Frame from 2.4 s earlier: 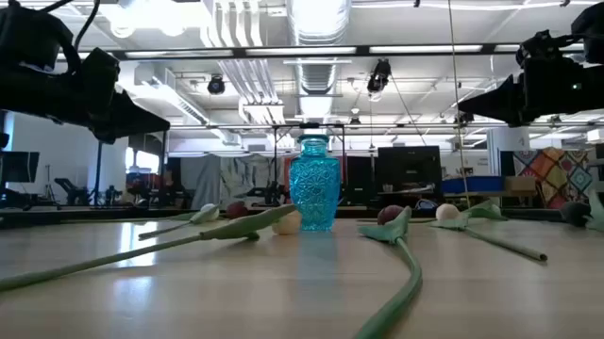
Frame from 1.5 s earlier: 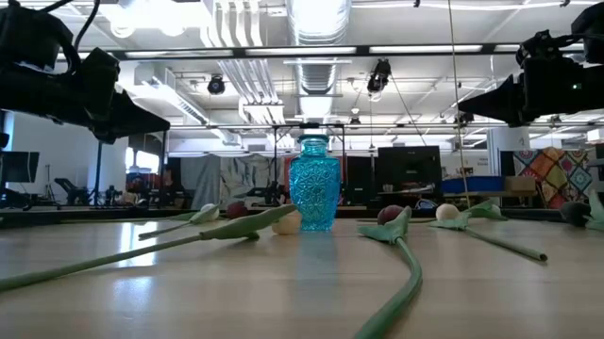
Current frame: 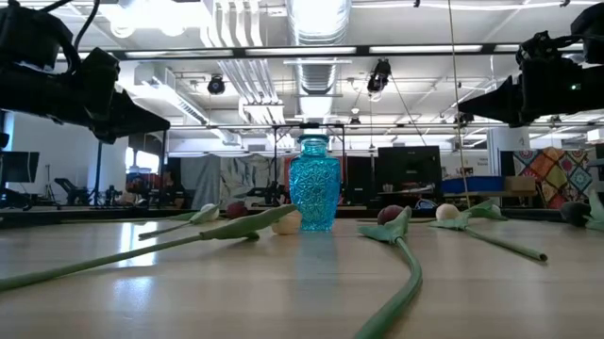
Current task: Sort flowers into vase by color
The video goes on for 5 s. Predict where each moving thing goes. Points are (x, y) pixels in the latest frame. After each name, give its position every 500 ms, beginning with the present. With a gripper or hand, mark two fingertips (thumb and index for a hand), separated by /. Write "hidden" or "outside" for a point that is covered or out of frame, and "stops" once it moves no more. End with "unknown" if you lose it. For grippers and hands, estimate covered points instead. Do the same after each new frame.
white tulip with broad leaves: (455, 215) (455, 215) (455, 215) (455, 215) (455, 215) (455, 215) (449, 214) (438, 212) (427, 212) stops
robot's right gripper: (459, 115)/(459, 115) (458, 113)/(458, 113) (457, 97)/(457, 97) (448, 116)/(448, 116) (452, 170)/(460, 173) (456, 209)/(475, 215) (458, 211)/(469, 215) (438, 176)/(439, 176) (413, 132)/(414, 132) (389, 164)/(399, 167) (395, 206)/(411, 210)

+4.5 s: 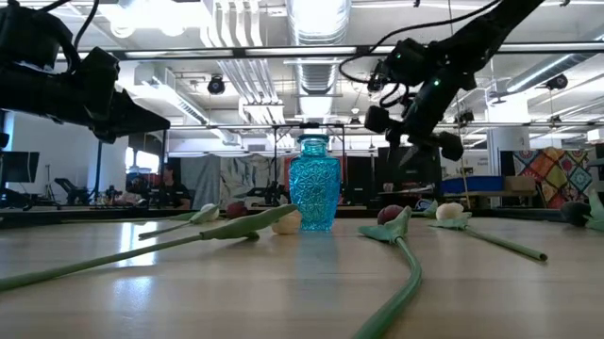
white tulip with broad leaves: (427, 212) (427, 212) (435, 215) (437, 215) (438, 215) (398, 154) (357, 94) (317, 33) (307, 55) (296, 87) (288, 93)
robot's right gripper: (389, 164)/(399, 167) (395, 206)/(411, 210) (421, 192)/(438, 191) (426, 214)/(440, 214) (434, 219)/(437, 219) (415, 186)/(415, 186) (354, 95)/(355, 95) (310, 18)/(310, 18) (299, 34)/(299, 35) (285, 73)/(285, 73) (293, 89)/(295, 89)

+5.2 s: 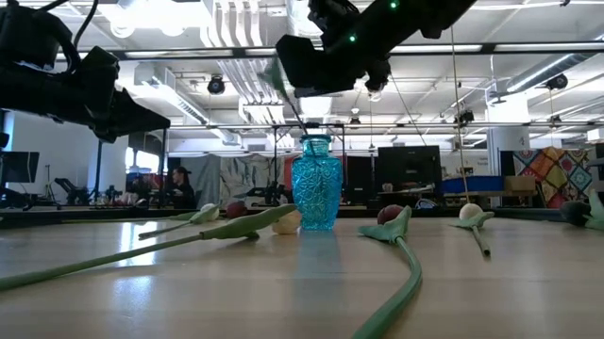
red tulip: (179, 217) (179, 217) (179, 217) (179, 217) (179, 217) (179, 217) (179, 217) (179, 217) (193, 189) (206, 161) (227, 127)
robot's left gripper: (169, 125)/(169, 125) (169, 125)/(169, 125) (169, 125)/(169, 125) (169, 123)/(169, 123) (174, 106)/(174, 106) (188, 151)/(188, 151) (193, 188)/(193, 188) (187, 213)/(189, 213) (180, 218)/(181, 218) (206, 167)/(206, 167) (248, 100)/(248, 100)
robot's right gripper: (298, 94)/(303, 94) (309, 61)/(317, 62) (336, 108)/(336, 108) (351, 131)/(351, 131) (354, 136)/(354, 136) (353, 135)/(353, 135) (355, 139)/(355, 139) (357, 144)/(357, 144) (357, 144)/(357, 144) (357, 118)/(357, 118) (360, 95)/(360, 95)

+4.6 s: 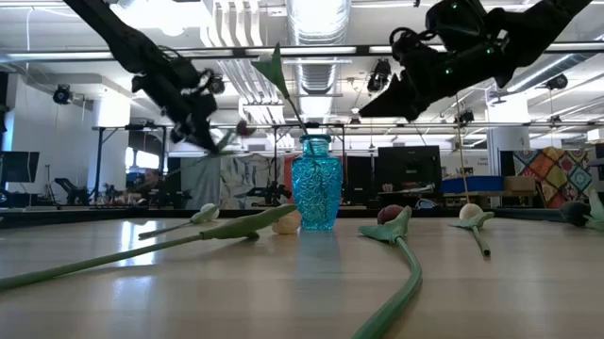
red tulip: (209, 155) (232, 119) (255, 83) (278, 67) (297, 75) (303, 92) (305, 114) (308, 135) stops
human hand: outside outside outside outside outside outside (56, 47)/(101, 9) (20, 87)/(118, 15) (4, 87)/(192, 17) outside outside
robot's left gripper: (220, 148)/(220, 148) (250, 94)/(250, 94) (262, 70)/(262, 70) (287, 43)/(287, 43) (300, 70)/(300, 70) (306, 88)/(306, 88) (306, 104)/(306, 103) (307, 120)/(306, 117) (298, 137)/(298, 134) (257, 133)/(259, 131) (222, 136)/(223, 133)
robot's right gripper: (358, 111)/(358, 111) (360, 93)/(360, 93) (343, 85)/(343, 85) (342, 81)/(342, 81) (342, 81)/(342, 81) (343, 81)/(343, 81) (343, 81)/(343, 81) (343, 83)/(343, 83) (344, 86)/(344, 86) (369, 100)/(369, 100) (467, 161)/(467, 161)

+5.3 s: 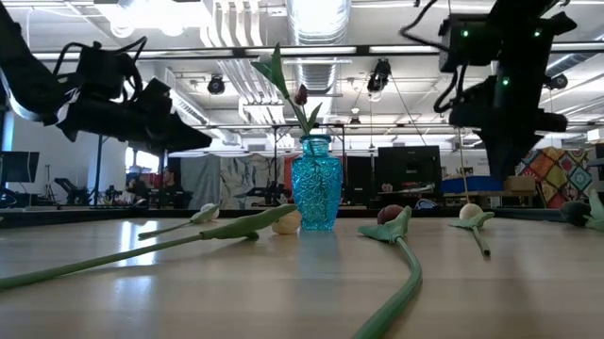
black tulip: (595, 217) (595, 217) (595, 217) (595, 217) (595, 217) (557, 200) (487, 158) (411, 130) (356, 111) (333, 100) (319, 94)
robot's left gripper: (210, 144)/(211, 142) (209, 150)/(211, 147) (209, 157)/(211, 154) (207, 168)/(209, 166) (208, 171)/(210, 169) (210, 170)/(212, 167) (211, 168)/(213, 166) (211, 168)/(213, 166) (213, 162)/(215, 160) (216, 157)/(218, 155) (216, 157)/(218, 155)
robot's right gripper: (496, 178)/(500, 177) (507, 190)/(523, 186) (568, 182)/(592, 175) outside outside (583, 215)/(585, 215) (458, 143)/(458, 143) (386, 120)/(387, 120) (348, 109)/(348, 109) (325, 70)/(325, 70) (304, 57)/(305, 57)

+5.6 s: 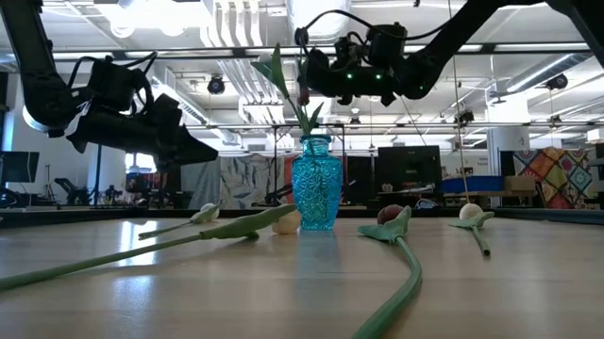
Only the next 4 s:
red tulip: (309, 137) (310, 137) (311, 138) (318, 138) (324, 136) (327, 132) stops
black tulip: (303, 87) (304, 110) (307, 131) (297, 136) (287, 138) stops
robot's left gripper: (216, 158)/(218, 156) (216, 158)/(218, 155) (218, 155)/(220, 152) (220, 155)/(221, 152) (223, 143)/(224, 140) (199, 158)/(200, 156) (87, 151)/(96, 145) outside outside
robot's right gripper: (300, 80)/(300, 80) (300, 103)/(300, 103) (301, 113)/(306, 114) (311, 102)/(317, 103) (335, 93)/(336, 93) (369, 106)/(369, 107) (382, 110)/(382, 110) (382, 113)/(382, 113) (384, 119)/(384, 119)

